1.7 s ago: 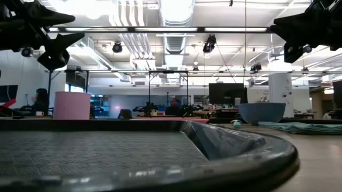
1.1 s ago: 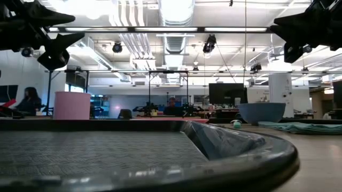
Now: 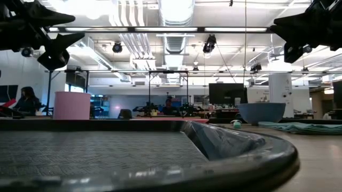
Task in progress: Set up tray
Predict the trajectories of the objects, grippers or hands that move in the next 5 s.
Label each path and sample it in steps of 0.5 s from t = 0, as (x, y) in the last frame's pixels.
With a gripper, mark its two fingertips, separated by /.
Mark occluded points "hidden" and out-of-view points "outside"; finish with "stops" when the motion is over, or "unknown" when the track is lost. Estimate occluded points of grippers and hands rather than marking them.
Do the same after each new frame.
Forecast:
robot's left gripper: (83, 39)/(77, 25) (83, 39)/(77, 25) (83, 39)/(77, 25) (83, 39)/(77, 25) (82, 14)/outside (79, 10)/outside (94, 40)/(98, 31) (96, 46)/(102, 43) (85, 68)/(91, 68) (125, 57)/(130, 52) (82, 67)/(85, 66)
robot's right gripper: (274, 22)/(271, 26) (274, 22)/(270, 27) (270, 25)/(268, 30) (267, 31)/(265, 37) (264, 36)/(264, 42) (266, 40)/(266, 44) (264, 51)/(265, 58) (255, 62)/(260, 77) (253, 63)/(258, 79) (241, 65)/(249, 81) (227, 82)/(239, 94)

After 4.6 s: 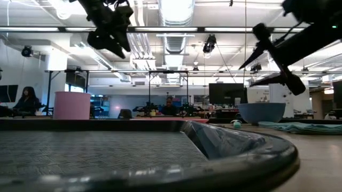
pink cup: (72, 107) (72, 107) (72, 107) (72, 107) (72, 107) (72, 107) (69, 106) (56, 60) (7, 82) (11, 91) (15, 100)
robot's left gripper: (124, 58)/(128, 54) (83, 67)/(83, 67) (80, 89)/(76, 90) (93, 80)/(90, 81) (88, 84)/(83, 85) (86, 100)/(81, 100) (74, 102)/(74, 102) (60, 58)/(60, 58) (8, 75)/(8, 75) outside (3, 80)/outside
robot's right gripper: (238, 71)/(248, 86) (224, 82)/(236, 93) (207, 80)/(217, 89) (206, 86)/(216, 95) (211, 91)/(220, 99) (215, 95)/(223, 102) (215, 95)/(223, 102) (215, 95)/(223, 102) (214, 95)/(223, 101) (207, 88)/(218, 100) (197, 104)/(211, 117)

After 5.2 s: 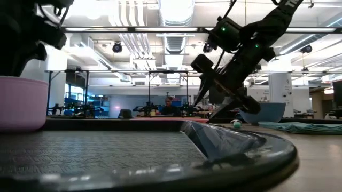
pink cup: (17, 104) (16, 104) (15, 104) (11, 104) (4, 105) stops
red plate: (169, 121) (169, 121) (169, 121) (169, 121) (169, 121) (169, 121) (169, 120) (169, 120) (168, 116) (153, 90) (134, 58)
robot's left gripper: (9, 81)/(4, 79) (78, 64)/(77, 62) (80, 105)/(80, 106) (40, 104)/(39, 105) (75, 86)/(76, 86) (117, 61)/(120, 59) (116, 62)/(119, 60) (116, 62)/(119, 60) (110, 64)/(113, 63) (103, 58)/(105, 57) (101, 51)/(103, 49)
robot's right gripper: (193, 106)/(207, 118) (179, 93)/(191, 105) (191, 103)/(205, 112) (192, 103)/(205, 113) (196, 106)/(210, 116) (196, 116)/(210, 126) (194, 121)/(205, 131) (202, 130)/(206, 134) (202, 123)/(203, 123) (201, 92)/(201, 92) (194, 68)/(194, 68)

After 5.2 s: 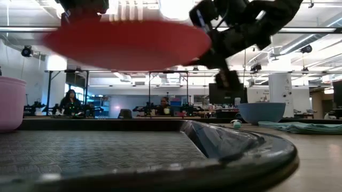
red plate: (127, 46) (65, 59) (35, 84) (28, 113) (31, 124) (33, 135) stops
black tray: (120, 155) (120, 155) (124, 155) (129, 155) (128, 153) stops
robot's left gripper: (100, 50)/(102, 48) (100, 50)/(102, 49) (99, 51)/(100, 50) (98, 53)/(99, 52) (96, 58)/(98, 58) (93, 96)/(98, 95) (91, 105)/(102, 104) (92, 119)/(104, 120) (92, 123)/(101, 123) (97, 108)/(105, 107) (102, 95)/(109, 93)
robot's right gripper: (179, 64)/(179, 64) (121, 84)/(121, 85) (82, 98)/(82, 98) (87, 101)/(95, 113) (139, 74)/(148, 81) (199, 73)/(209, 75) (208, 72)/(216, 73) (218, 79)/(226, 79) (225, 84)/(232, 84) (256, 88)/(265, 88) (285, 90)/(297, 92)

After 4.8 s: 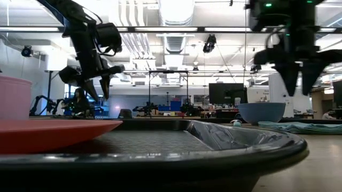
blue bowl: (262, 113) (262, 113) (262, 113) (262, 113) (245, 88) (204, 56) (156, 45) (127, 35) (118, 31) (113, 30) (113, 24)
robot's left gripper: (98, 100)/(106, 99) (109, 87)/(116, 84) (110, 82)/(117, 79) (109, 83)/(115, 80) (108, 83)/(115, 80) (116, 74)/(119, 69) (106, 16)/(99, 8) (84, 11)/(69, 1) (86, 25)/(65, 19) (72, 34)/(69, 34) (69, 28)/(68, 28)
robot's right gripper: (293, 97)/(305, 96) (267, 83)/(274, 83) (258, 100)/(263, 99) (258, 118)/(260, 116) (243, 91)/(243, 91) (213, 52)/(213, 52) (183, 49)/(183, 49) (157, 39)/(157, 39) (148, 35)/(148, 35) (146, 34)/(146, 34) outside

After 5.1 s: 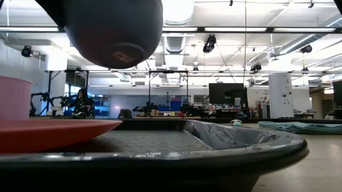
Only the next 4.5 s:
blue bowl: (113, 22) (69, 32) (30, 47) (15, 75) (15, 87) stops
robot's left gripper: (70, 29)/(69, 29) (39, 25)/(39, 25) outside outside outside outside (74, 46)/(79, 44) (80, 105)/(86, 104) (95, 118)/(100, 118) (87, 125)/(92, 125)
robot's right gripper: outside outside outside outside outside (205, 4)/(209, 15) (196, 48)/(206, 49) (204, 28)/(219, 31) (224, 42)/(239, 42) (224, 43)/(240, 43)

